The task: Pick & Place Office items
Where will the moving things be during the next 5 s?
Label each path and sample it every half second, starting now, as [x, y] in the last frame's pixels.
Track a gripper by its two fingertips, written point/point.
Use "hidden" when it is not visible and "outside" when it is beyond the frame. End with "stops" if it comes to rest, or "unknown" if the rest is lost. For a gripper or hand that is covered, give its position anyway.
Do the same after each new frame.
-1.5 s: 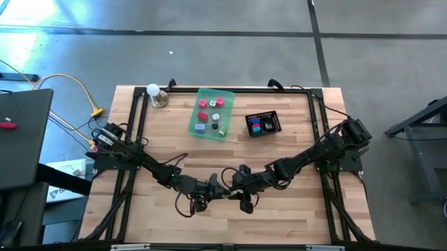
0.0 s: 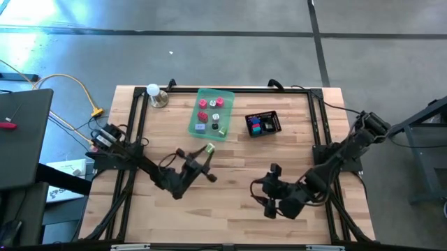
small yellow-green eraser: [210, 148] [205, 118] hidden hidden hidden hidden hidden [209, 132] stops
robot's left gripper: [208, 147]/[213, 151] [202, 118]/[208, 120] [222, 129]/[226, 133] [217, 123]/[221, 126] [217, 122]/[222, 125] [217, 121]/[224, 126] [221, 126]/[227, 135] [220, 159]/[221, 171] [218, 167]/[220, 179] [205, 163]/[206, 166] [174, 156]/[174, 156]
robot's right gripper: [251, 194]/[253, 183] [253, 197]/[255, 185] [252, 195]/[255, 183] [252, 195]/[254, 183] [252, 197]/[254, 185] [252, 196]/[254, 185] [252, 197]/[254, 185] [249, 198]/[251, 187] [244, 188]/[246, 177] [258, 169]/[258, 168] [284, 153]/[284, 153]

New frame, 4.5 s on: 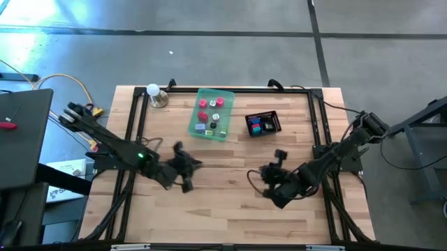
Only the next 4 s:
robot's left gripper: [205, 163]/[206, 166] [174, 156]/[174, 156] [183, 157]/[183, 157] [183, 155]/[183, 155] [178, 153]/[178, 153] [175, 153]/[175, 153] [176, 157]/[176, 157] [178, 147]/[178, 147] [178, 146]/[178, 146]
robot's right gripper: [258, 169]/[258, 168] [284, 153]/[284, 153] [279, 162]/[279, 162] [277, 166]/[277, 166] [283, 162]/[282, 162] [286, 154]/[286, 154] [286, 160]/[286, 160] stops

